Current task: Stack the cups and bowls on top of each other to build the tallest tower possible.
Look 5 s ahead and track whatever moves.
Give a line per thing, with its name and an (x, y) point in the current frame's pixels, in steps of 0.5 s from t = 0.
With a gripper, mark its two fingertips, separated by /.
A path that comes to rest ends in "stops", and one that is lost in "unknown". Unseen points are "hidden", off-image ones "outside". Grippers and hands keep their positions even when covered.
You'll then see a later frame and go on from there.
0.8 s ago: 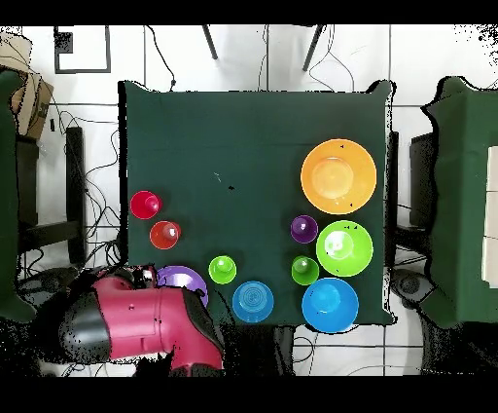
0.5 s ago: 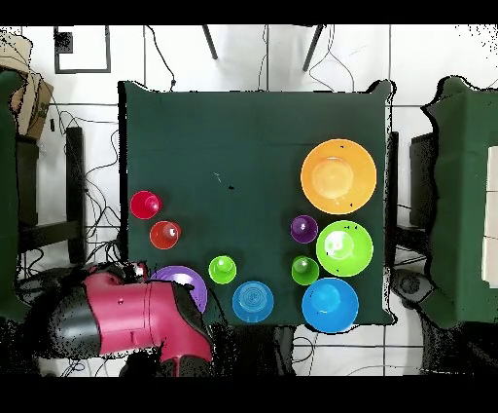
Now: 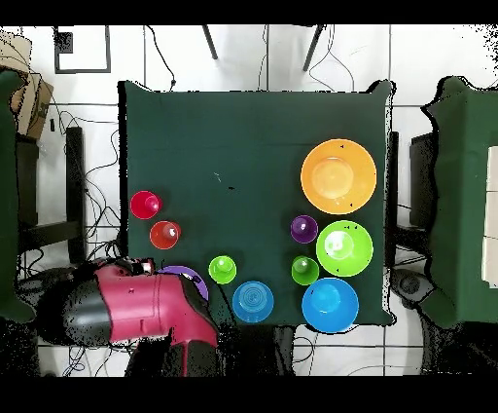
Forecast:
gripper: (127, 259)/(147, 258) (163, 238)/(179, 238) (178, 239)/(193, 241) (169, 250)/(185, 251) (164, 245)/(181, 246) (163, 245)/(181, 246) (166, 247)/(183, 248) (167, 251)/(183, 253) (167, 253)/(183, 254) (170, 247)/(187, 248) (184, 219)/(200, 221)

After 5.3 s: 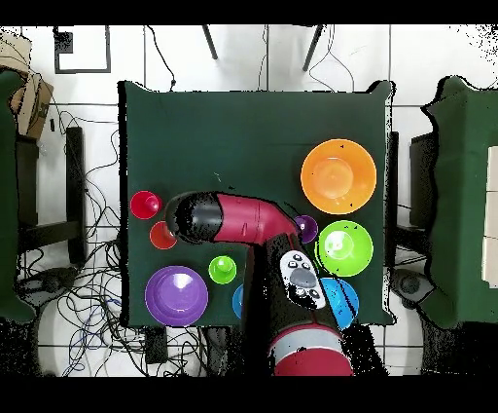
gripper: (193, 205)/(209, 207) (203, 185)/(219, 188) (210, 164)/(226, 167) (213, 146)/(229, 148) (214, 138)/(231, 141) (215, 136)/(231, 139) (215, 136)/(231, 139) (215, 140)/(232, 143) (217, 168)/(234, 171) (209, 207)/(226, 209) (202, 240)/(218, 242)

